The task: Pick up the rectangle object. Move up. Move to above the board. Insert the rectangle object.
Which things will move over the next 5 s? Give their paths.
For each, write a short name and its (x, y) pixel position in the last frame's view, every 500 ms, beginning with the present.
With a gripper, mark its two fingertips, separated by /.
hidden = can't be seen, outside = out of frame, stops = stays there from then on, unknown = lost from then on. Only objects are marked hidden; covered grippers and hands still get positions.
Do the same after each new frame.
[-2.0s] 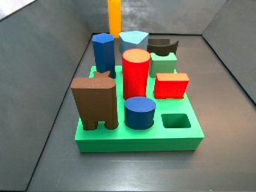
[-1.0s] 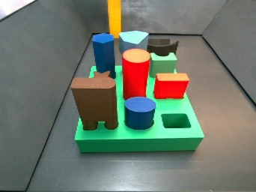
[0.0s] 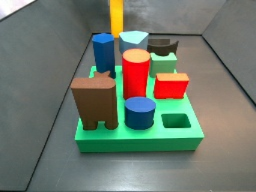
yellow rectangular block: (117, 16) (116, 17) (116, 10) (116, 6) hidden hidden (121, 0) (121, 2) (120, 5) (129, 10) (137, 16)
gripper: (122, 5)/(113, 5) (121, 5)/(112, 6) outside outside outside outside outside outside outside outside outside

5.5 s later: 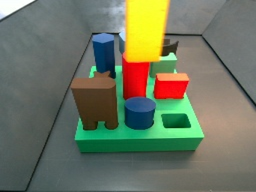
yellow rectangular block: (146, 21) (173, 34) (195, 45) (195, 60) (179, 75) (181, 83) (182, 83) (190, 82) (193, 82) (190, 83) (191, 81)
green board with pegs: (138, 110) (138, 110) (138, 110) (138, 110) (137, 110) (137, 110) (138, 111) (143, 111) (146, 111) stops
gripper: outside outside outside/(186, 2) (206, 42)/(180, 45) (195, 54)/(171, 58) (192, 57)/(169, 60) (187, 56)/(165, 60) (200, 55)/(177, 59) (203, 52)/(181, 56) (197, 54)/(174, 59) (194, 52)/(173, 58)

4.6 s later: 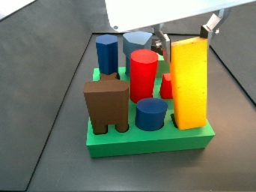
yellow rectangular block: (190, 83) (191, 81) (193, 79) (193, 78) (185, 81) (176, 83) (177, 86) (187, 89) (174, 90) (154, 92) (149, 94)
green board with pegs: (146, 111) (146, 111) (146, 110) (146, 110) (142, 111) (138, 111) (135, 112) (135, 113) (132, 113) (124, 113) (119, 114)
gripper: (196, 54)/(174, 59) (194, 52)/(173, 58) (194, 51)/(173, 57) (203, 49)/(181, 54) (204, 48)/(182, 54) (188, 54)/(165, 60) (178, 58)/(154, 64) (198, 65)/(172, 71) (176, 69)/(151, 74) (159, 69)/(134, 75) (152, 69)/(128, 75)

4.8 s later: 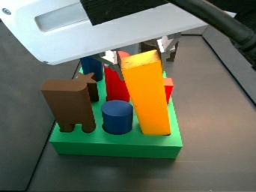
yellow rectangular block: (147, 92) (151, 96) (157, 101) (164, 105) (168, 108) (172, 103) (176, 104) (182, 103) (188, 102) (194, 101) (181, 94)
green board with pegs: (119, 113) (120, 115) (122, 117) (124, 118) (126, 121) (129, 119) (132, 120) (137, 120) (142, 119) (147, 119) (139, 114)
gripper: (154, 69)/(130, 75) (156, 72)/(130, 79) (169, 85)/(142, 90) (176, 92)/(148, 96) (181, 95)/(152, 99) (182, 87)/(155, 91) (187, 88)/(160, 92) (195, 92)/(167, 97) (199, 80)/(173, 85) (205, 84)/(178, 89) (193, 76)/(168, 81)

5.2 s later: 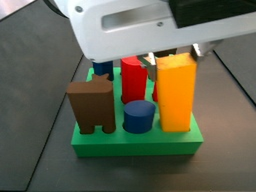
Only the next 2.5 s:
yellow rectangular block: (176, 92) (162, 86) (152, 83) (146, 81) (155, 86) (157, 84)
green board with pegs: (136, 113) (127, 108) (120, 104) (117, 102) (122, 106) (119, 107)
gripper: (184, 72)/(160, 76) (170, 66)/(147, 70) (159, 61)/(137, 66) (154, 61)/(133, 65) (166, 69)/(142, 74) (166, 66)/(144, 70)

